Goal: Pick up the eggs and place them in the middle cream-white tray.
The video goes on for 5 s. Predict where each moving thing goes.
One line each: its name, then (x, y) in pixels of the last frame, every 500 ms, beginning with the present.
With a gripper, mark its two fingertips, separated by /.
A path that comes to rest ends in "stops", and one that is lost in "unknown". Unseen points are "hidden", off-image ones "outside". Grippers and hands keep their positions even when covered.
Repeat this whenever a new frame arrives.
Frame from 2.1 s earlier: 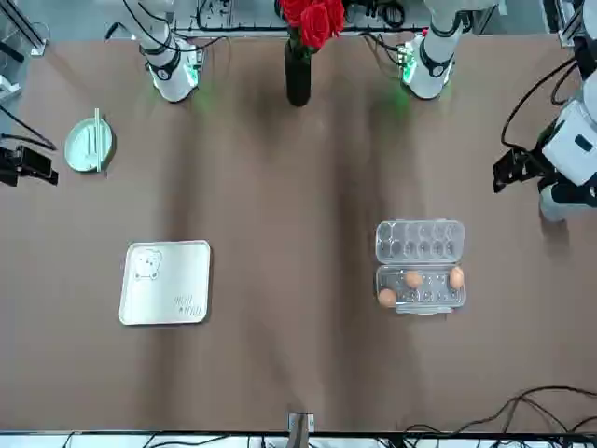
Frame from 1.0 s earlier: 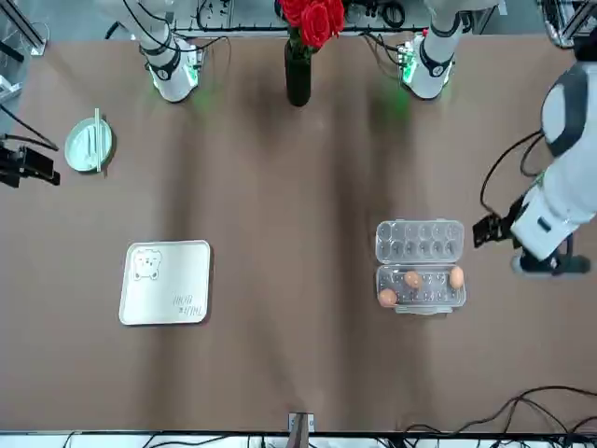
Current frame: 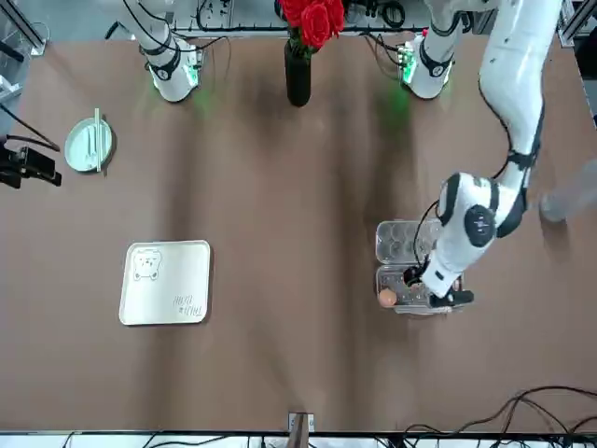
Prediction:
brown egg: (413, 279) hidden hidden hidden hidden hidden hidden (288, 271) (287, 279) stops
left gripper: (62, 186)/(62, 175) (62, 186)/(62, 175) (62, 186)/(62, 175) (62, 186)/(62, 175) (62, 186)/(62, 175) (63, 186)/(63, 175) (67, 186)/(67, 175) (89, 192)/(89, 179) (126, 207)/(125, 194) (187, 238)/(189, 224) (256, 255)/(260, 242)
right gripper: (409, 287)/(406, 271) (404, 287)/(402, 270) (408, 288)/(406, 272) (389, 287)/(387, 271) (333, 277)/(332, 261) (302, 274)/(300, 259) (281, 274)/(279, 257) (282, 276)/(280, 257) (307, 283)/(306, 266) (373, 303)/(371, 287) (390, 308)/(385, 293)

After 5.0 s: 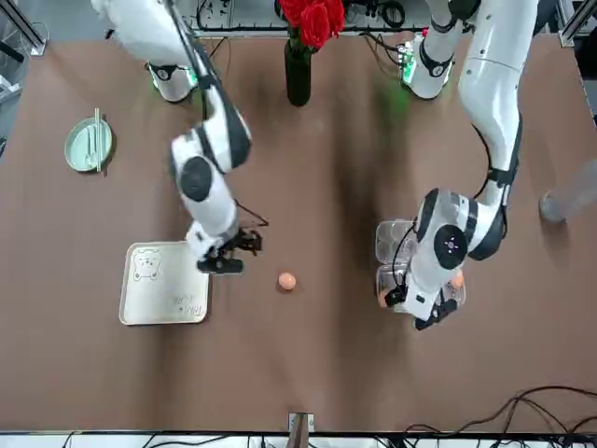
brown egg: (387, 298) (387, 298) (387, 298) (388, 297) (389, 295) (390, 295) (392, 295) (396, 294) (395, 294) (390, 293) (336, 273)
left gripper: (256, 255)/(260, 242) (281, 272)/(287, 258) (289, 290)/(296, 275) (294, 297)/(300, 279) (295, 293)/(301, 274) (294, 291)/(300, 273) (294, 290)/(299, 274) (293, 289)/(298, 274) (292, 289)/(297, 274) (278, 283)/(283, 267) (207, 294)/(210, 277)
right gripper: (390, 308)/(385, 293) (390, 313)/(384, 296) (389, 313)/(383, 293) (388, 312)/(383, 291) (389, 309)/(384, 290) (391, 307)/(385, 291) (394, 308)/(388, 291) (397, 309)/(391, 292) (396, 308)/(389, 291) (391, 308)/(383, 291) (335, 287)/(329, 271)

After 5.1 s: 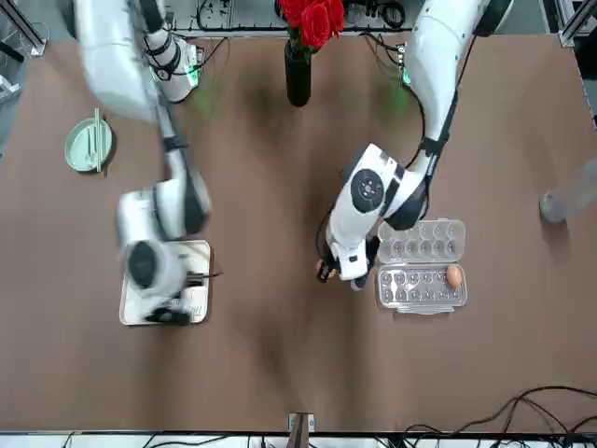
brown egg: (326, 269) (303, 272) (290, 273) (288, 271) (283, 267) (280, 265) (280, 265) (279, 265) (279, 264) hidden hidden
left gripper: (193, 296)/(195, 279) (150, 294)/(152, 277) (128, 294)/(130, 277) (137, 297)/(139, 279) (143, 297)/(144, 276) (147, 291)/(148, 272) (182, 287)/(185, 269) (226, 283)/(231, 265) (269, 279)/(276, 262) (283, 277)/(290, 260) (289, 276)/(295, 258)
right gripper: (324, 283)/(318, 267) (300, 283)/(297, 267) (286, 283)/(284, 267) (284, 280)/(281, 264) (278, 277)/(276, 260) (274, 280)/(272, 260) (315, 283)/(313, 265) (367, 287)/(365, 270) (420, 290)/(418, 275) (434, 290)/(434, 275) (439, 290)/(440, 272)

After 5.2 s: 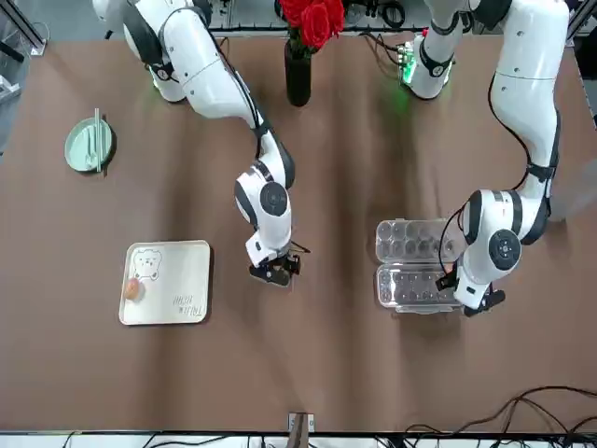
brown egg: hidden hidden (457, 273) (465, 282) (436, 283) (417, 281) (398, 280) (365, 277) (311, 273) (278, 268) (277, 264)
left gripper: (291, 275)/(297, 257) (291, 273)/(297, 255) (291, 271)/(297, 254) (292, 271)/(298, 254) (292, 271)/(298, 254) (253, 280)/(257, 263) (213, 289)/(216, 273) (183, 296)/(185, 279) (167, 298)/(168, 281) stops
right gripper: (441, 290)/(443, 272) (446, 289)/(446, 271) (451, 287)/(450, 271) (461, 299)/(457, 283) (437, 302)/(430, 287) (417, 301)/(411, 284) (397, 299)/(392, 282) (364, 296)/(360, 279) (312, 290)/(309, 272) (279, 284)/(277, 266) (278, 280)/(274, 262)

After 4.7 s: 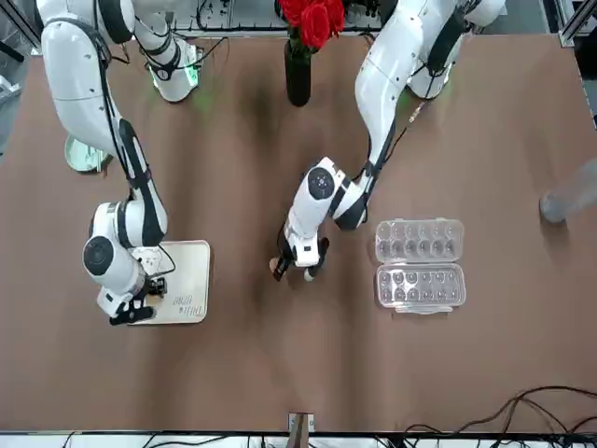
brown egg: (277, 266) (277, 263) (274, 276) (270, 290) stops
left gripper: (161, 299)/(162, 282) (165, 299)/(165, 280) (163, 291)/(163, 273) (173, 286)/(174, 271) (230, 303)/(237, 288) (265, 303)/(274, 287) (270, 303)/(280, 287) (276, 304)/(285, 287) stops
right gripper: (278, 281)/(275, 264) (277, 279)/(274, 261) (276, 282)/(272, 265) (284, 288)/(280, 272) (346, 296)/(341, 283) (441, 274)/(436, 261) (480, 227)/(478, 212) (482, 190)/(480, 177) (478, 188)/(476, 175) (479, 189)/(478, 175) (482, 189)/(480, 175)

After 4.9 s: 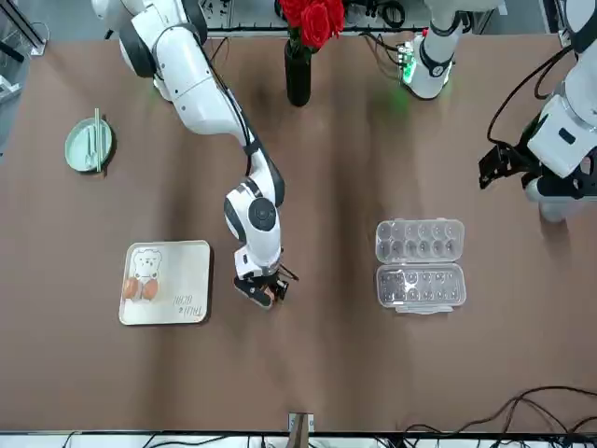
brown egg: (271, 293) (270, 294) (253, 292) hidden hidden hidden (183, 290) hidden (182, 278) (183, 271) (183, 267)
left gripper: (277, 301)/(285, 287) (276, 301)/(285, 287) (261, 296)/(268, 281) (213, 295)/(216, 280) (172, 300)/(173, 283) (187, 297)/(188, 280) (191, 296)/(192, 279) (191, 295)/(192, 276) (155, 293)/(156, 278) (88, 269)/(91, 254) (49, 219)/(53, 209)

